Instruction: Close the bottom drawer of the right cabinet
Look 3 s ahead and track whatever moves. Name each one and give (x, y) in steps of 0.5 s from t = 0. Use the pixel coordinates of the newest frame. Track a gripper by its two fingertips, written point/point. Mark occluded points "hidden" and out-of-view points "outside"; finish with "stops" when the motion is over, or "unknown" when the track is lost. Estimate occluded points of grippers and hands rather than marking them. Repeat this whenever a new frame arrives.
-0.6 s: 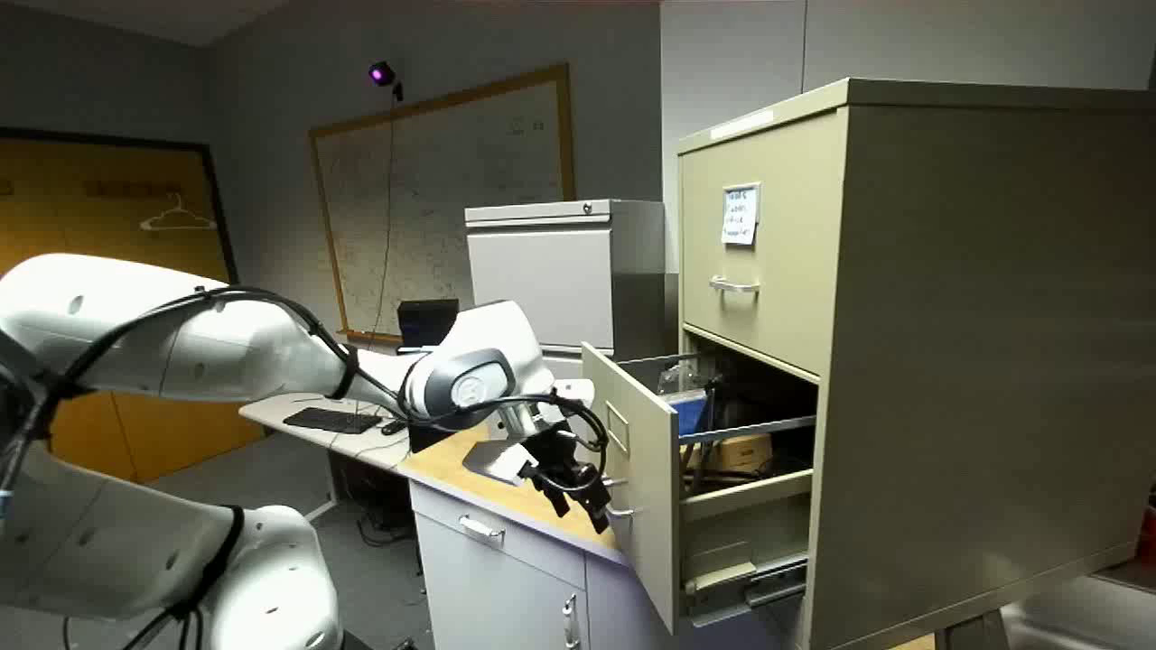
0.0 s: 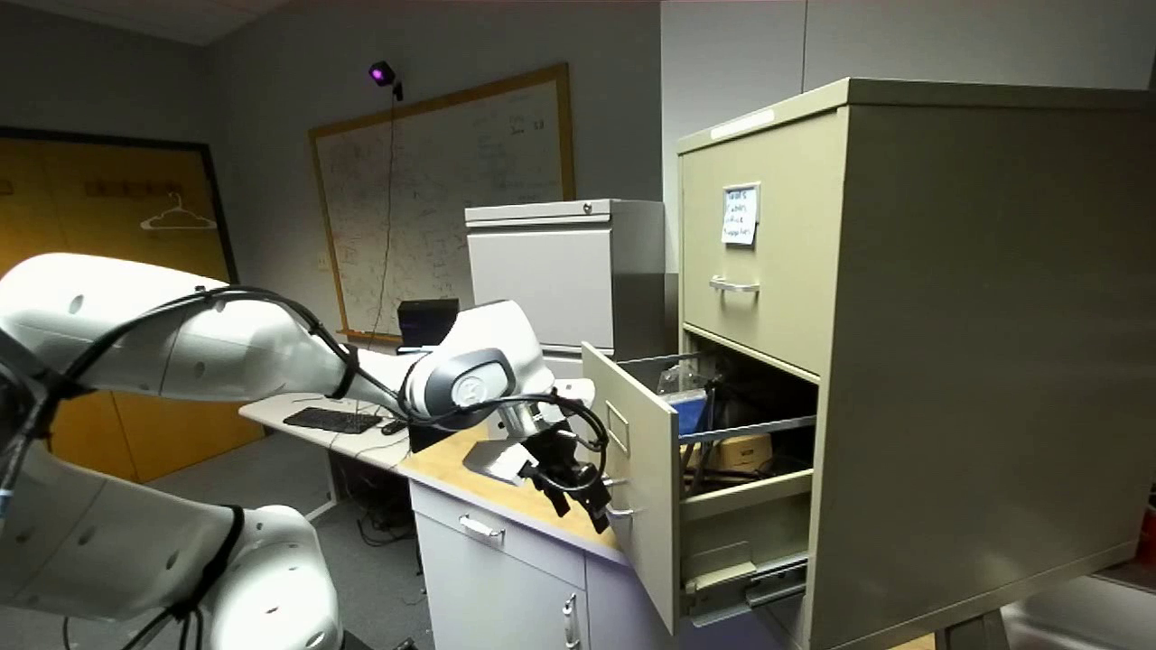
beige filing cabinet drawer: (701, 480) (701, 480) (702, 480) (704, 480) (727, 474) (750, 468) (769, 462)
gripper: (604, 533)/(567, 518) (601, 529)/(578, 516) (596, 479)/(595, 477) (613, 454)/(612, 452) (640, 443)/(640, 443) (687, 432)/(688, 431) (715, 426)/(715, 425)

